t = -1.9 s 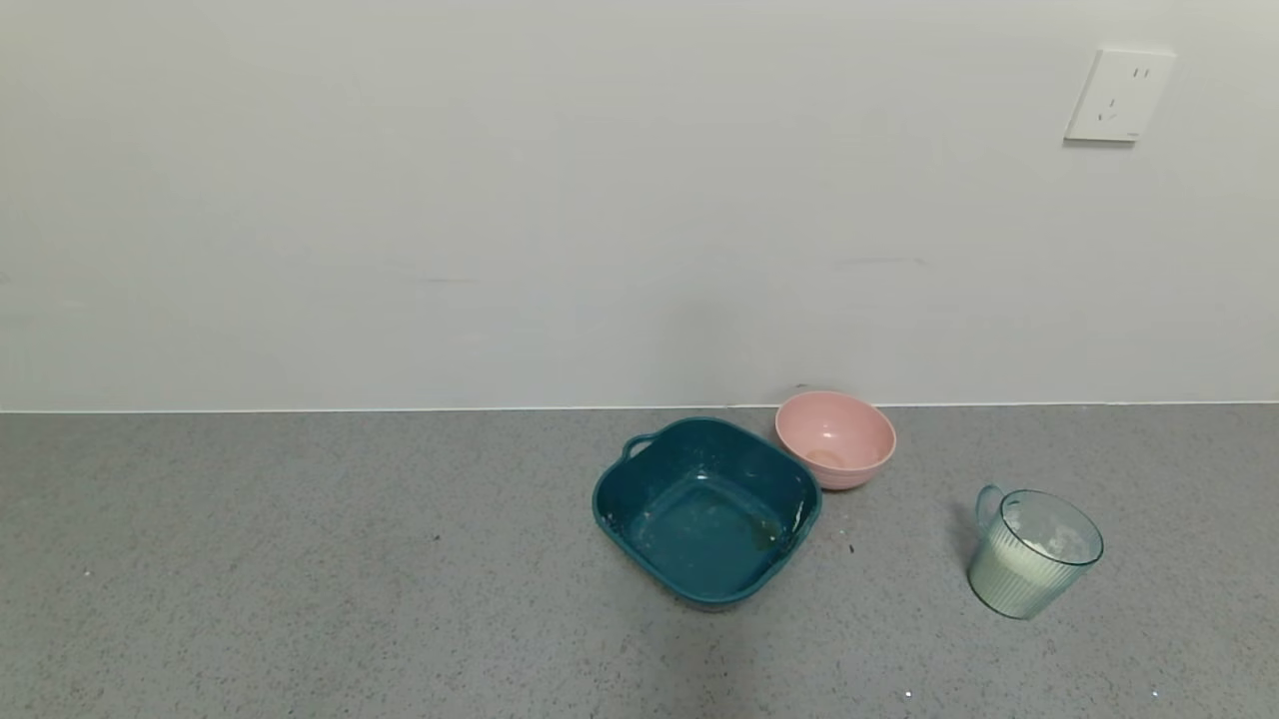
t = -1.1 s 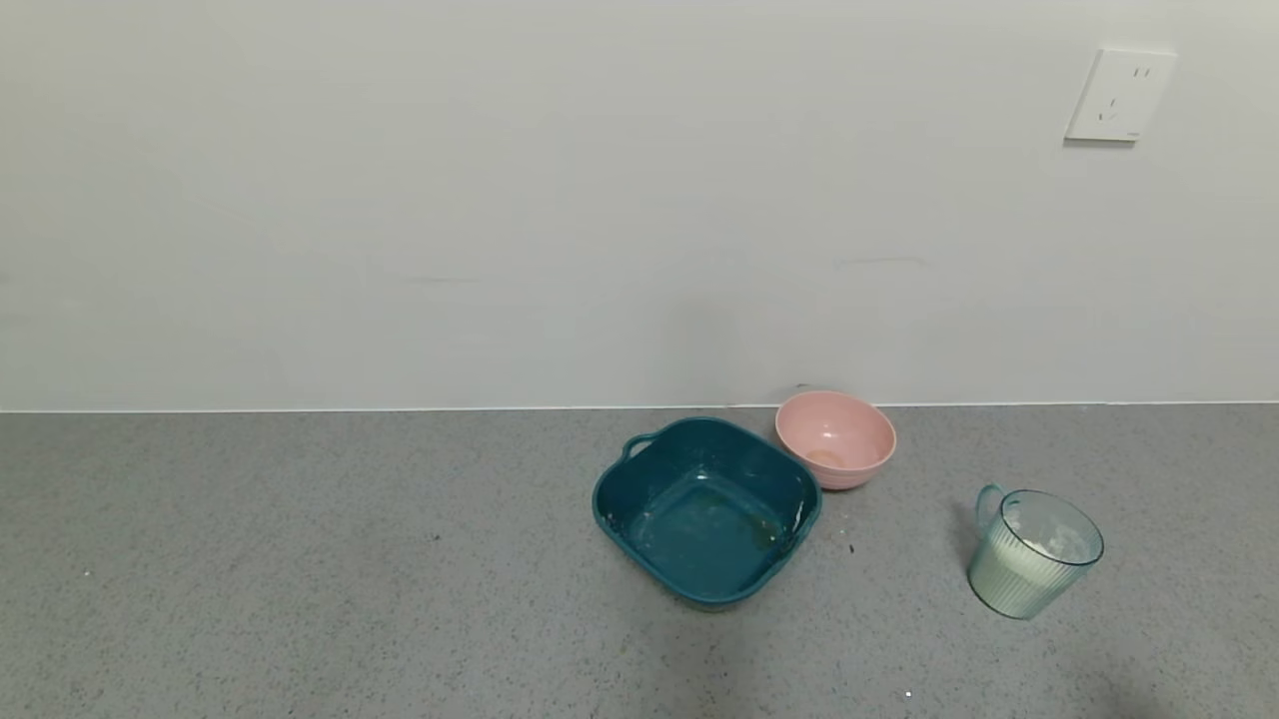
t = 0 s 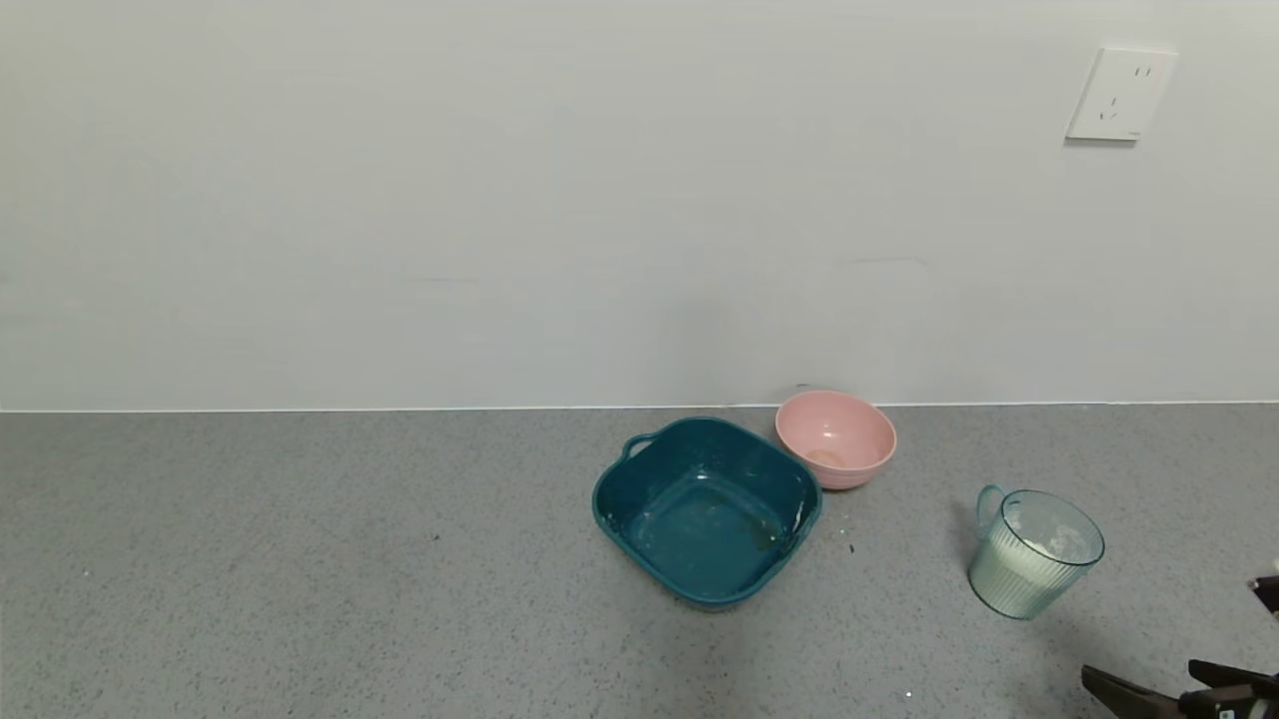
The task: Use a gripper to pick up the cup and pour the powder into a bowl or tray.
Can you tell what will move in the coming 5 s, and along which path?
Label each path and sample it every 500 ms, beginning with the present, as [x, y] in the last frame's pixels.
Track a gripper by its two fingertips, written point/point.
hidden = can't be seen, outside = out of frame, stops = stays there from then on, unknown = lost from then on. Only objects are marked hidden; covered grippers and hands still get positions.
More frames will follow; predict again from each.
clear ribbed cup with powder: [1033, 553] [1033, 553] [1033, 553] [1033, 553] [1036, 550] [1037, 545] [1037, 543] [1035, 540] [1032, 535] [1030, 531] [1028, 517]
robot's right gripper: [1094, 674]/[1199, 667] [1090, 668]/[1195, 661] [1058, 639]/[1158, 633] [1021, 599]/[1113, 595] [1010, 585]/[1098, 581] [998, 572]/[1084, 567] [980, 563]/[1062, 557] [974, 552]/[1055, 546] [974, 547]/[1051, 542] [981, 546]/[1043, 543] [984, 526]/[1046, 523]

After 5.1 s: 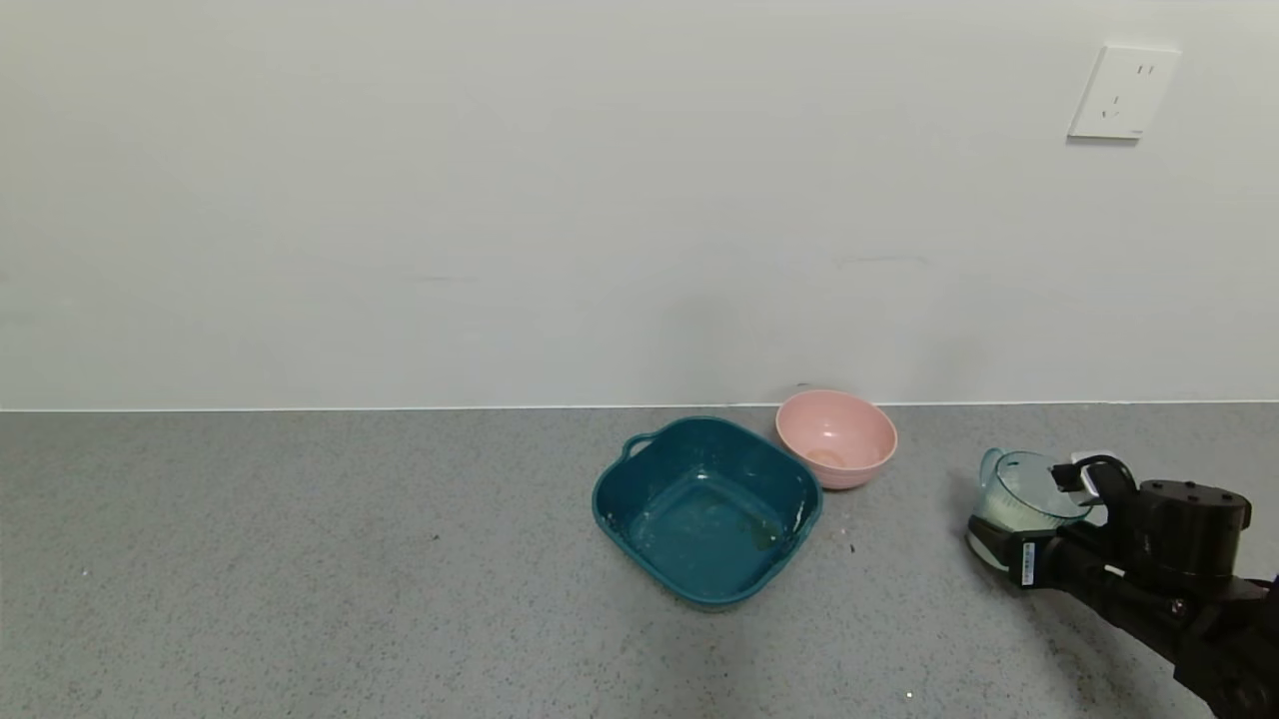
clear ribbed cup with powder: [1027, 511] [1021, 480] [1017, 435] [1005, 405] [991, 385] [981, 368] [968, 358] [948, 366] [931, 374] stops
robot's right gripper: [982, 522]/[1044, 519] [977, 495]/[1038, 488] [976, 456]/[1038, 442] [973, 430]/[1034, 404] [963, 417]/[1020, 381] [964, 401]/[1016, 356] [963, 383]/[1006, 332] [954, 382]/[987, 330] [939, 403]/[964, 350] [944, 392]/[960, 339] [941, 386]/[948, 332]

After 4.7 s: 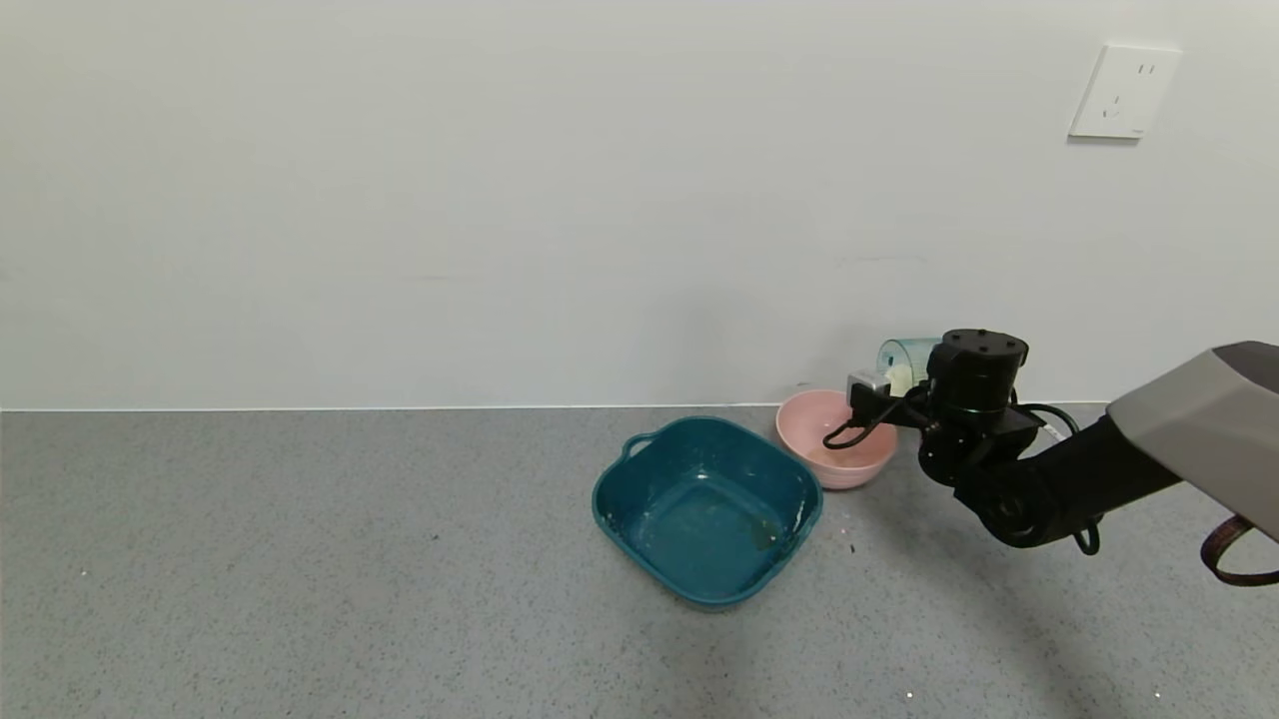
clear ribbed cup with powder: [931, 375] [919, 378] [911, 376] [917, 368] [933, 363] [948, 375] [941, 393] [944, 395] [946, 417] [967, 443] [1004, 456]
robot's right gripper: [946, 390]/[956, 335] [939, 391]/[943, 338] [924, 393]/[921, 340] [928, 387]/[921, 336] [951, 378]/[947, 324] [954, 396]/[969, 342] [939, 419]/[968, 368] [939, 418]/[987, 375] [918, 446]/[979, 415] [928, 473]/[991, 448] [970, 465]/[1037, 450]

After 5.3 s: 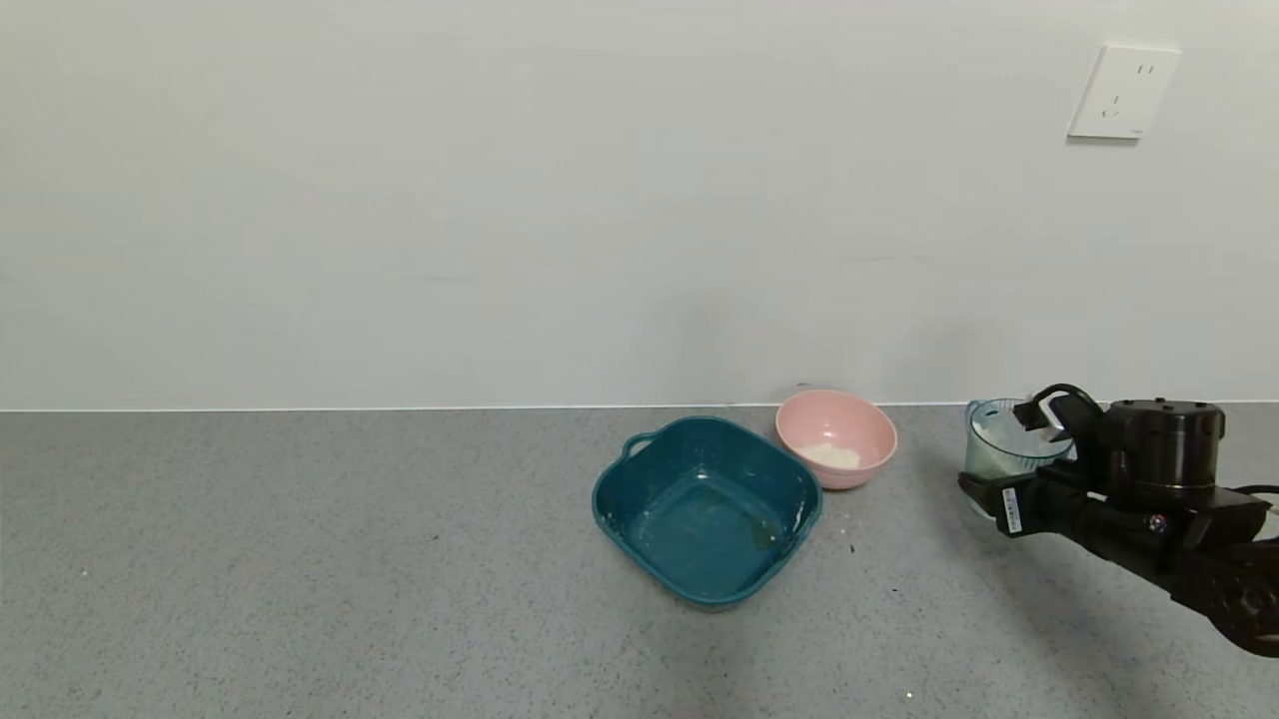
clear ribbed cup with powder: [1015, 457] [995, 490] [989, 497] stops
robot's right gripper: [970, 478]/[1036, 464] [956, 508]/[1018, 498] [949, 520]/[1009, 510] [950, 519]/[1011, 508] [951, 512]/[1013, 502] [950, 516]/[1011, 505] [947, 519]/[1008, 508] [941, 520]/[1013, 507] [942, 526]/[1020, 512] [966, 537]/[1052, 524] [1002, 561]/[1098, 551]

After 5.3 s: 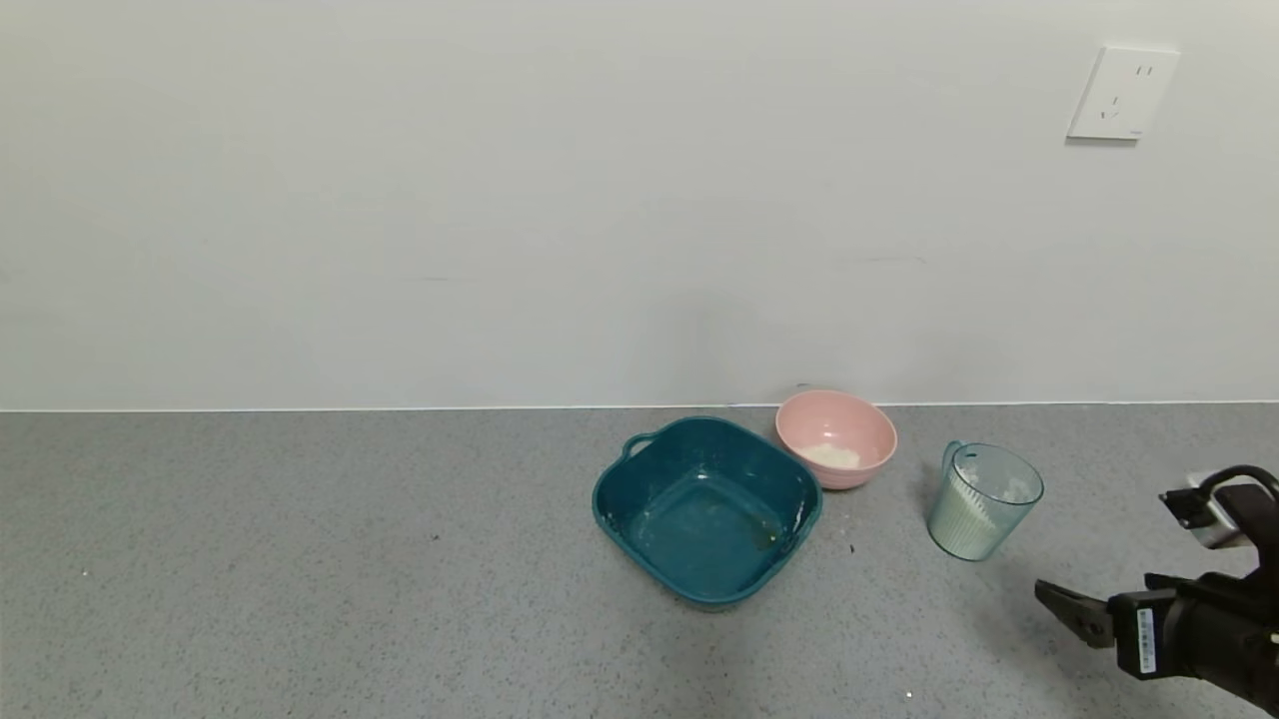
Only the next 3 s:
robot's right gripper: [1045, 587]/[1151, 579] [1106, 639]/[1222, 629] [1143, 677]/[1264, 665] outside outside outside outside

